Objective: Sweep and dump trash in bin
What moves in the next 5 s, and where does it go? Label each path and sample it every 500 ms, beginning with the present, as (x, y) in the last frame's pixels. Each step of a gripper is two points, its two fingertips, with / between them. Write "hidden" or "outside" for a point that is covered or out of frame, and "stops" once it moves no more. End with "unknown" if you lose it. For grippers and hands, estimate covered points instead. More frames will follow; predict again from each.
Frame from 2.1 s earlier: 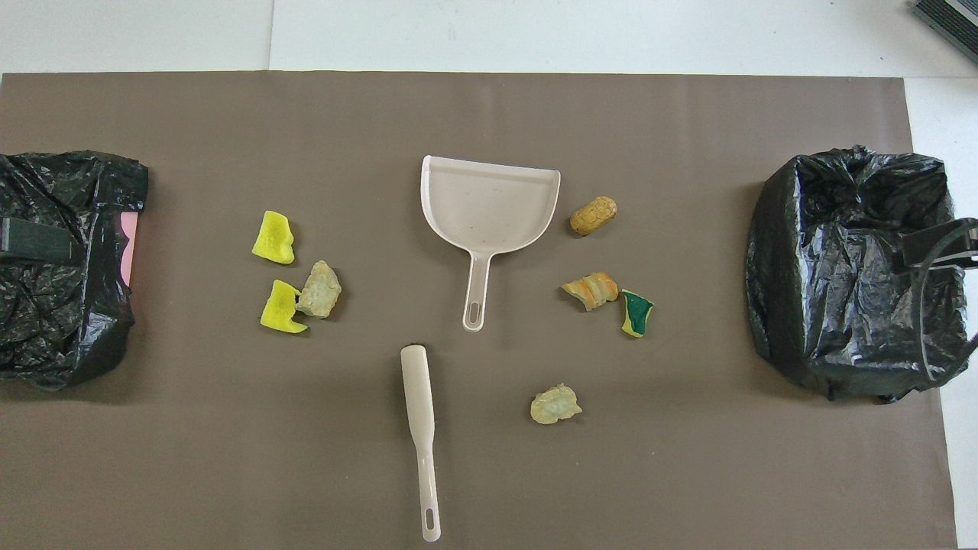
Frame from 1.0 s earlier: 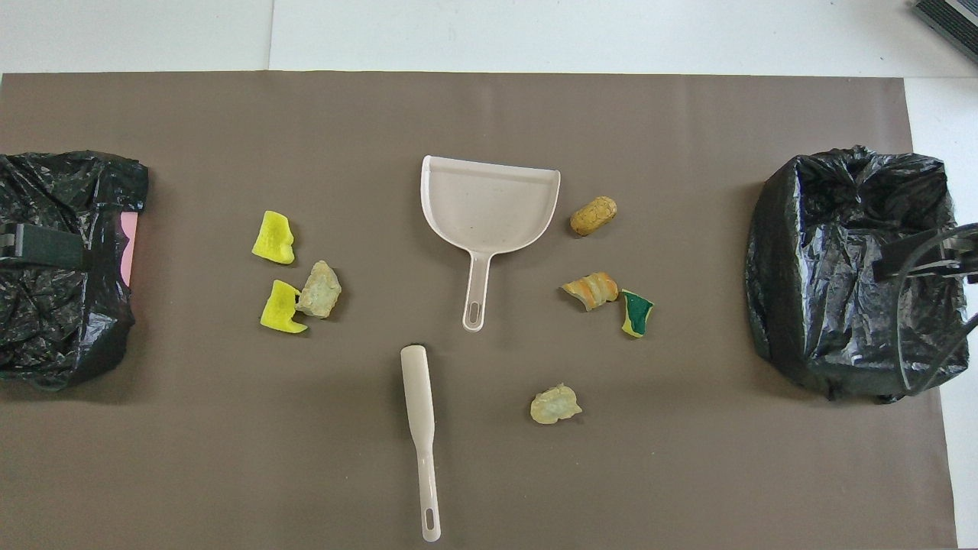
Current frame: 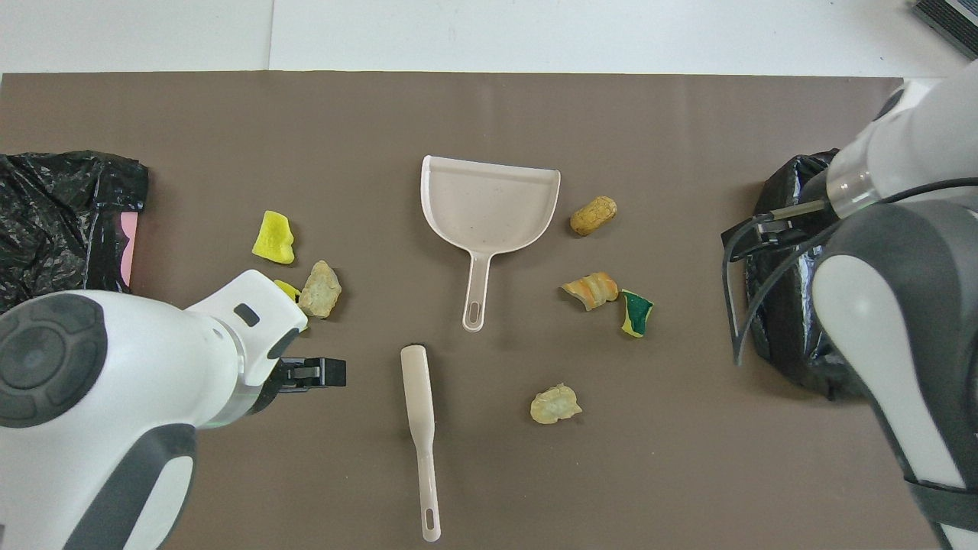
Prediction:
beige dustpan: (489, 226) (489, 226) (489, 226) (489, 226) (489, 226) (488, 227) (481, 230) (464, 224) (472, 276) (489, 317) (481, 321)
beige hand brush: (420, 438) (420, 438) (420, 438) (420, 438) (420, 440) (393, 442) (297, 414) (211, 357) (202, 336) (245, 340) (312, 337)
yellow sponge piece: (274, 238) (274, 238) (274, 238) (274, 238) (274, 238) (274, 238) (274, 238) (274, 238) (274, 238) (275, 238) (295, 226)
yellow sponge piece: (283, 307) (283, 307) (283, 307) (283, 307) (283, 307) (283, 307) (283, 307) (283, 307) (283, 307) (286, 307) (341, 302)
tan bread chunk: (319, 289) (319, 289) (319, 289) (319, 289) (319, 289) (319, 289) (319, 289) (319, 289) (319, 289) (322, 288) (366, 282)
robot's left gripper: (329, 375)/(255, 380) (399, 427)/(332, 432) (444, 478)/(384, 481) (452, 471)/(401, 475) (432, 475)/(416, 476) (408, 479)/(391, 481) (308, 456)/(289, 458) (221, 389)/(202, 394) (198, 369)/(180, 374) (255, 372)/(238, 375) (321, 368)/(305, 370)
robot's right gripper: (804, 238)/(731, 251) (691, 223)/(626, 232) (603, 238)/(542, 239) (529, 264)/(471, 259) (508, 274)/(458, 271) (503, 284)/(461, 282) (490, 286)/(471, 286) (513, 291)/(494, 299) (552, 299)/(543, 316) (564, 322)/(560, 341) (554, 322)/(552, 340)

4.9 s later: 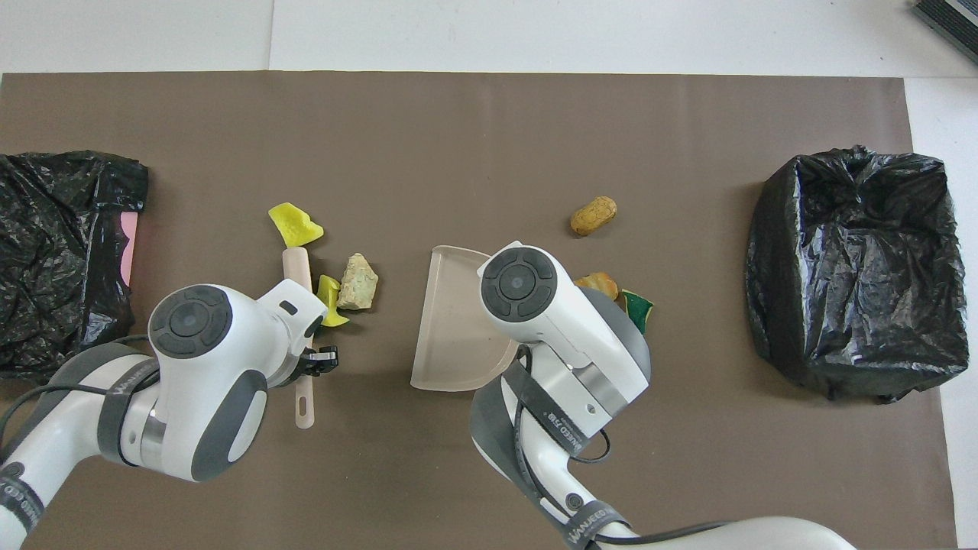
beige dustpan: (481, 321) (481, 321) (481, 321) (481, 321) (481, 321) (481, 321) (481, 321) (481, 321) (485, 320) (510, 310) (586, 278)
beige hand brush: (301, 335) (390, 354) (398, 349) (335, 307) (238, 246) (244, 252) (317, 287) (400, 342) (409, 351) (346, 333) (359, 354)
yellow sponge piece: (295, 226) (295, 226) (295, 226) (295, 226) (295, 226) (302, 230) (364, 267) (436, 328) (457, 337) (472, 324) (549, 297)
yellow sponge piece: (330, 301) (426, 308) (460, 316) (469, 319) (469, 319) (469, 319) (469, 319) (472, 319) (483, 316) (513, 306) (589, 270)
tan bread chunk: (358, 283) (427, 274) (455, 279) (463, 281) (463, 281) (463, 281) (463, 281) (463, 281) (468, 282) (491, 275) (558, 241)
robot's left gripper: (314, 367)/(298, 369) (399, 386)/(383, 386) (427, 393)/(411, 393) (316, 334)/(298, 333) (214, 273)/(196, 270) (238, 285)/(222, 281) (317, 318)/(301, 315) (400, 379)/(385, 376) (423, 386)/(407, 385) (349, 372)/(330, 372) (370, 393)/(351, 395)
robot's right gripper: (555, 322)/(553, 340) (554, 322)/(552, 341) (554, 322)/(552, 341) (554, 322)/(552, 341) (554, 322)/(552, 341) (554, 322)/(552, 341) (554, 322)/(552, 341) (554, 322)/(552, 341) (555, 321)/(553, 339) (584, 304)/(583, 322) (671, 255)/(674, 275)

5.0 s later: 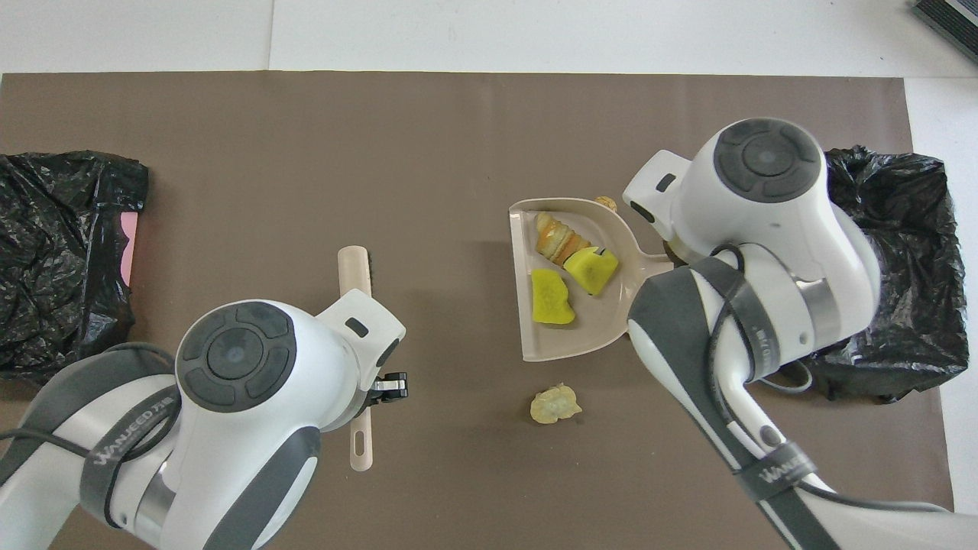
beige dustpan: (588, 277) (730, 242) (883, 255) (947, 245) (948, 255) (954, 261) (962, 269) (964, 270) (930, 256) (847, 230) (739, 212)
beige hand brush: (359, 354) (437, 390) (462, 420) stops
yellow sponge piece: (552, 296) (692, 263) (844, 275) (914, 268) (916, 283) (904, 301) (890, 324) (885, 338) (885, 341) (885, 341) hidden
yellow sponge piece: (591, 269) (733, 233) (888, 248) (955, 237) (953, 255) (931, 271) (894, 292) (888, 295) hidden (888, 295) hidden
tan bread chunk: (561, 240) (696, 204) (848, 216) (920, 207) (920, 220) (897, 243) (855, 280) (843, 290) (842, 292) (842, 292) hidden
robot's left gripper: (372, 393)/(353, 395) (444, 425)/(427, 426) (474, 455)/(457, 456) (478, 460)/(462, 461) (474, 462)/(458, 462) (473, 458)/(457, 458) (472, 457)/(456, 456) (469, 423)/(414, 427) (391, 354)/(330, 360) (273, 310)/(208, 315) (184, 267)/(109, 271)
robot's right gripper: (676, 252)/(679, 273) (822, 212)/(827, 234) outside outside outside outside outside outside outside (968, 233)/(963, 257) (833, 251)/(821, 269)

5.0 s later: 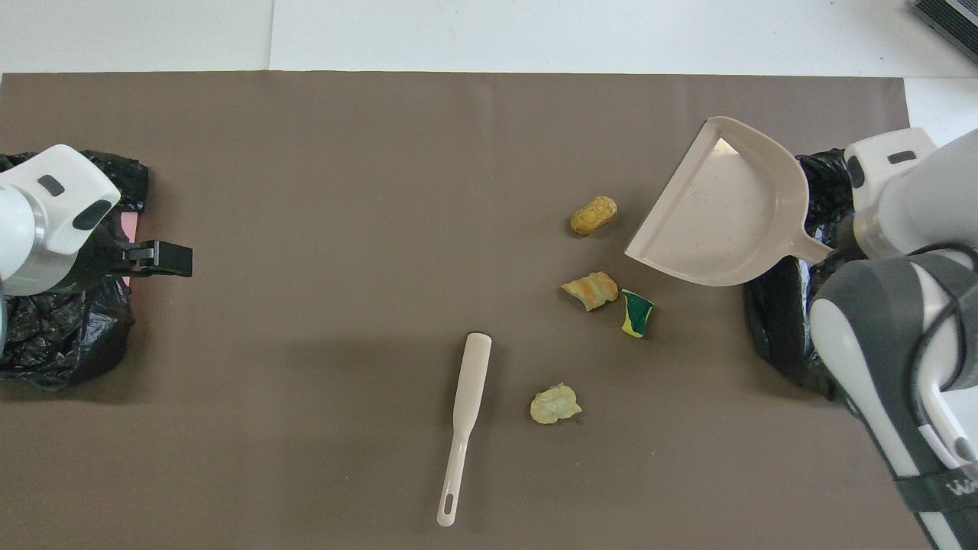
beige dustpan: (735, 211) (636, 205) (558, 211) (499, 220) (488, 220) stops
robot's left gripper: (182, 265)/(107, 269) (133, 230)/(45, 233) (121, 226)/(32, 230) (102, 237)/(13, 245) (79, 255)/outside (74, 257)/outside (117, 227)/(25, 233) (304, 187)/(232, 196) (437, 220)/(375, 227) (490, 263)/(432, 265) (505, 289)/(450, 288)
robot's right gripper: (827, 251)/(815, 270) (704, 263)/(688, 275) (588, 281)/(569, 287) (503, 283)/(485, 283) (501, 273)/(460, 271) (543, 308)/(480, 304) (523, 416)/(462, 414) (510, 460)/(451, 450) (493, 455)/(440, 446) (477, 449)/(442, 443) (465, 447)/(449, 445)

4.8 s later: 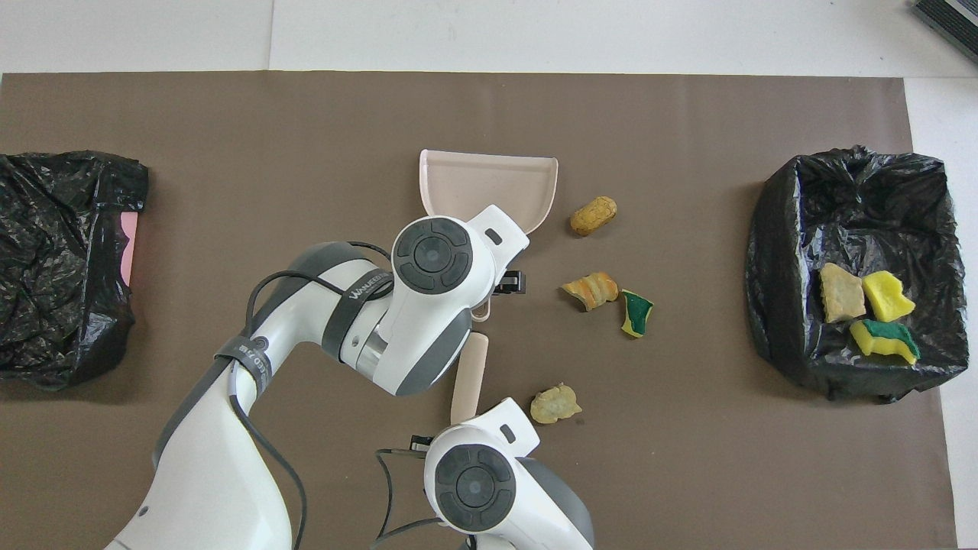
beige dustpan: (487, 220) (487, 220) (484, 212) (464, 192) (422, 213) (418, 280) (433, 290) (435, 289) (432, 289) (435, 284) (434, 300)
beige hand brush: (463, 426) (470, 433) (543, 440) (633, 419) (681, 383) (657, 374) (603, 376) (533, 382) (523, 397) (548, 448) (555, 476)
striped croissant piece: (590, 290) (590, 290) (590, 290) (590, 290) (590, 290) (590, 290) (559, 274) (539, 262) stops
green and yellow sponge piece: (636, 313) (636, 313) (636, 313) (636, 313) (635, 313) (628, 314) (566, 304) (471, 257) (445, 270) (443, 265) (444, 281)
robot's left gripper: (502, 284)/(446, 283) (500, 281)/(446, 280) (482, 280)/(463, 279) (429, 257)/(412, 249) (347, 270)/(333, 254) (322, 310)/(318, 291) (350, 323)/(344, 305) stops
robot's right gripper: (465, 447)/(450, 445) (472, 455)/(456, 452) (547, 466)/(530, 462) (635, 437)/(619, 432) (691, 395)/(675, 391) (668, 391)/(652, 389) (619, 397)/(603, 398) (536, 400)/(522, 403) (539, 413)/(523, 416) (562, 476)/(545, 476) (565, 537)/(548, 532)

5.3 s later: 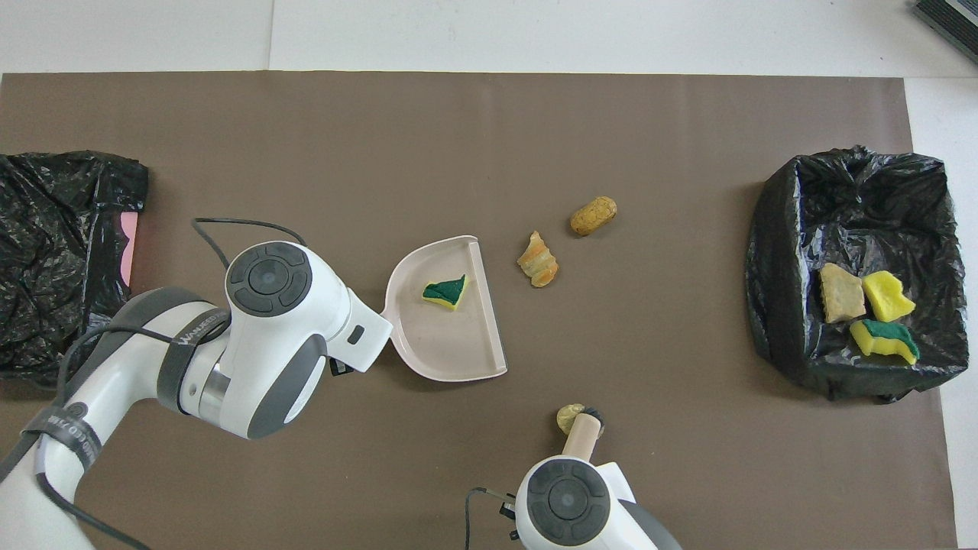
beige dustpan: (432, 312) (437, 333) (438, 323) (435, 303) (433, 295) stops
beige hand brush: (559, 495) (566, 413) (589, 342) (645, 292) (663, 277) (608, 296) (534, 328) (520, 326) (560, 283) (572, 257) (538, 270)
golden brown nugget: (593, 215) (593, 215) (593, 215) (593, 215) (584, 218) (548, 224) (511, 228) (506, 228) (506, 228) (497, 232) (484, 240)
striped croissant piece: (536, 260) (536, 260) (536, 260) (536, 260) (536, 260) (525, 265) (477, 280) (443, 290) stops
green and yellow sponge piece: (445, 292) (453, 313) (450, 303) (441, 283) (437, 275) (436, 272) (425, 274) (414, 274) stops
pale yellow food scrap: (578, 420) (584, 341) (583, 294) (579, 286) (579, 284) (556, 296) (487, 322) (451, 333) stops
robot's right gripper: (556, 534)/(541, 527) (565, 451)/(551, 445) (580, 358)/(565, 353) (663, 308)/(647, 310) (690, 291)/(675, 296) (621, 310)/(608, 316) (549, 347)/(535, 353) (508, 364)/(494, 369) (588, 294)/(574, 298) (593, 265)/(579, 270) (526, 311)/(513, 316)

